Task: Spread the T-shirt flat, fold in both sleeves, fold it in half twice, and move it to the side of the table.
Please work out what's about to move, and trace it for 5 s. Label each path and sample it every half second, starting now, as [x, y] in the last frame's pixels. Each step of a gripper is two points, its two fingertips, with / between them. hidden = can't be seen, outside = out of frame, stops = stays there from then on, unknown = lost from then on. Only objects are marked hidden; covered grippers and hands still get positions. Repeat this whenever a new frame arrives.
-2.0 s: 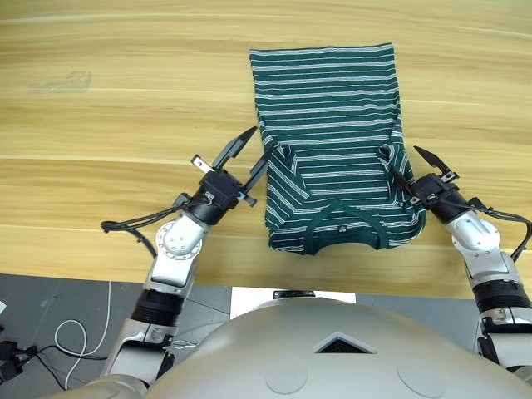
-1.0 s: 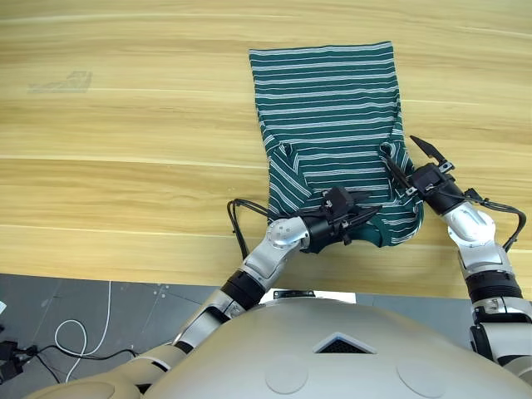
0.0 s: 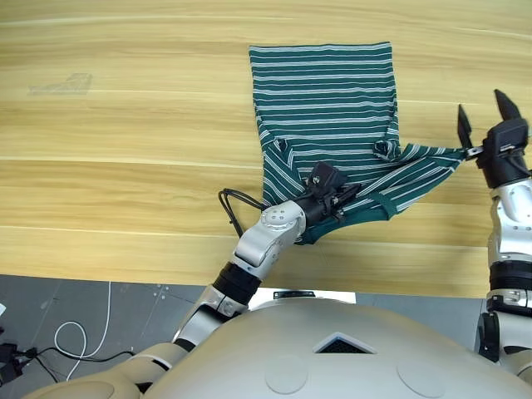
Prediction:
left gripper: [347, 177]/[362, 185] [346, 175]/[361, 183] [384, 163]/[399, 183] [223, 90]/[243, 99] [167, 60]/[193, 68] [163, 57]/[190, 65] [173, 63]/[198, 71] [179, 70]/[203, 78] [194, 81]/[216, 89] [205, 90]/[226, 99] [204, 94]/[223, 106]
right gripper: [460, 104]/[496, 89] [510, 93]/[520, 71] [429, 145]/[456, 129] [482, 161]/[512, 140] [455, 176]/[476, 156] [445, 172]/[462, 152] [441, 172]/[450, 155] [437, 165]/[441, 156] [403, 171]/[410, 161] [383, 169]/[395, 156] [415, 134]/[443, 106]

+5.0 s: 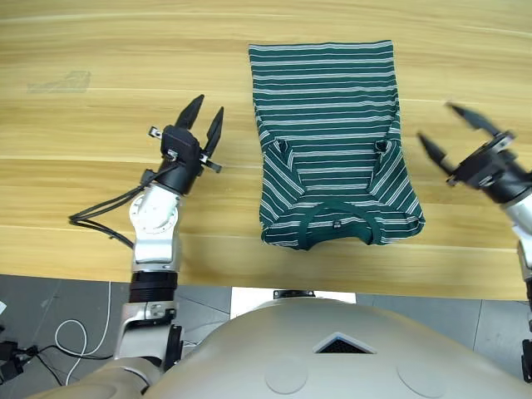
left gripper: [204, 94]/[223, 106] [243, 161]/[245, 175] [249, 214]/[246, 227] [266, 223]/[262, 236] [280, 221]/[277, 235] [280, 218]/[276, 236] [279, 214]/[275, 238] [284, 213]/[280, 237] [287, 215]/[283, 232] [282, 215]/[279, 223] [267, 213]/[264, 221]
right gripper: [417, 132]/[446, 103] [433, 187]/[448, 170] [416, 195]/[429, 176] [413, 198]/[424, 178] [429, 201]/[441, 181] [425, 217]/[434, 198] [413, 223]/[418, 200] [404, 222]/[404, 204] [399, 219]/[398, 211] [395, 212]/[394, 207] [397, 202]/[396, 196]

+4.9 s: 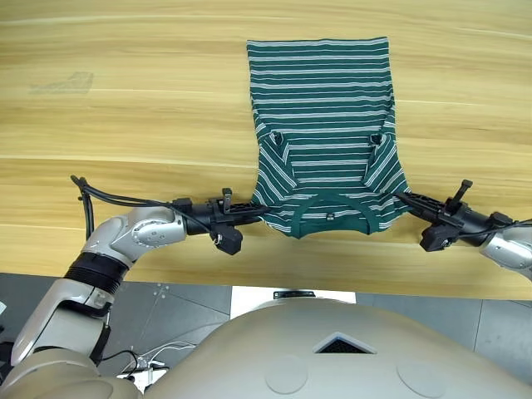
green striped T-shirt: [325, 137] [314, 157] [308, 149] [304, 131] [300, 126] stops
left gripper: [270, 209]/[268, 216] [259, 226]/[256, 234] [245, 167]/[247, 175] [245, 109]/[250, 114] [242, 121]/[246, 126] [252, 184]/[256, 191] [245, 166]/[250, 174] [248, 162]/[254, 170] [255, 163]/[261, 172] [259, 165]/[264, 173] [265, 165]/[271, 172]
right gripper: [396, 199]/[395, 194] [400, 210]/[400, 203] [399, 157]/[404, 149] [383, 90]/[391, 84] [389, 111]/[396, 103] [391, 146]/[399, 135] [366, 169]/[381, 144] [357, 174]/[362, 155] [354, 170]/[356, 161] [357, 174]/[358, 156] [345, 177]/[339, 155]

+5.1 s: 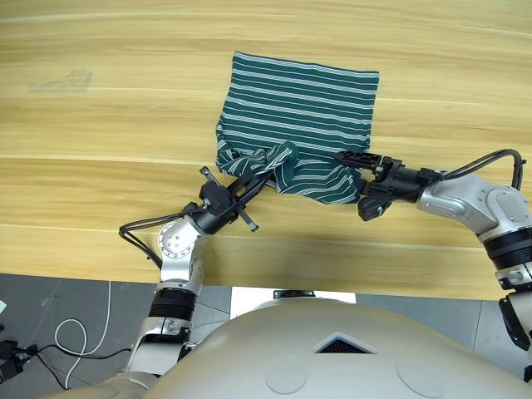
green striped T-shirt: [298, 128] [297, 127] [301, 129] [308, 133] [315, 137] [321, 124] stops
left gripper: [267, 165]/[273, 172] [269, 165]/[274, 172] [260, 152]/[266, 160] [244, 132]/[249, 139] [228, 112]/[233, 119] [240, 75]/[245, 80] [245, 72]/[250, 77] [216, 65]/[238, 72] [176, 72]/[207, 73] [193, 83]/[223, 86] [246, 79]/[277, 93]
right gripper: [342, 178]/[334, 155] [340, 172]/[337, 162] [349, 160]/[348, 154] [365, 143]/[365, 137] [380, 126]/[382, 120] [402, 96]/[405, 90] [398, 92]/[402, 87] [395, 102]/[416, 82] [395, 75]/[439, 47] [390, 64]/[439, 42] [386, 76]/[431, 66]

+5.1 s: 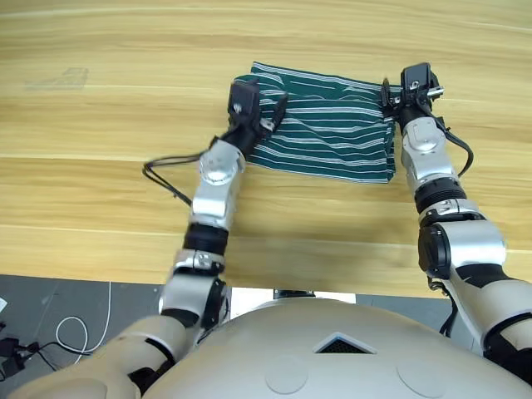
green striped T-shirt: [318, 124] [318, 125] [327, 175] [327, 190] [328, 183] [307, 163] [281, 170] [298, 226] [298, 226] [300, 224] [300, 207]
left gripper: [257, 78]/[288, 94] [254, 81]/[282, 97] [268, 199]/[292, 206] [272, 146]/[301, 166] [334, 135]/[353, 159] [315, 125]/[338, 133] [262, 117]/[290, 117] [272, 142]/[301, 152] [294, 169]/[313, 195] [296, 171]/[314, 195] [293, 151]/[314, 169]
right gripper: [386, 78]/[429, 71] [460, 0]/[517, 0] [422, 52]/[471, 51] [402, 100]/[447, 93] [426, 100]/[471, 96] [438, 96]/[482, 94] [418, 103]/[464, 97] [387, 96]/[434, 82] [391, 97]/[439, 82] [390, 94]/[438, 79] [388, 97]/[434, 82]

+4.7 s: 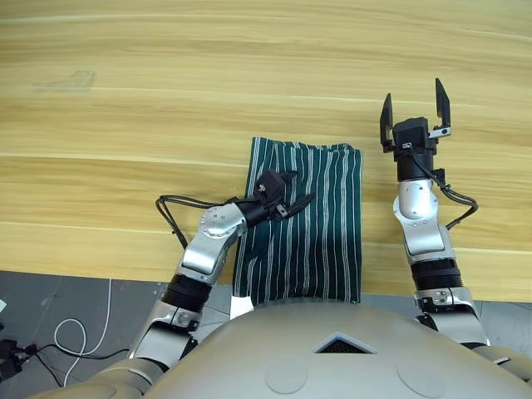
green striped T-shirt: [301, 223] [299, 197] [300, 190] [300, 190] [300, 190] [301, 189] [302, 188] [302, 186] [302, 189] [301, 195] [300, 199]
left gripper: [297, 172]/[315, 195] [291, 136]/[313, 152] [282, 126]/[310, 136] [250, 178]/[258, 195] [231, 217]/[222, 239] [255, 207]/[247, 231] [262, 214]/[256, 230] [269, 221]/[264, 230] [275, 230]/[271, 235] [281, 240]/[277, 245] [286, 248]/[281, 254]
right gripper: [390, 92]/[437, 77] [387, 100]/[432, 85] [392, 101]/[440, 86] [389, 179]/[416, 158] [381, 243]/[389, 218] [358, 250]/[358, 227] [345, 247]/[345, 230] [333, 244]/[331, 234] [331, 242]/[329, 231] [335, 241]/[333, 225] [338, 240]/[337, 219]

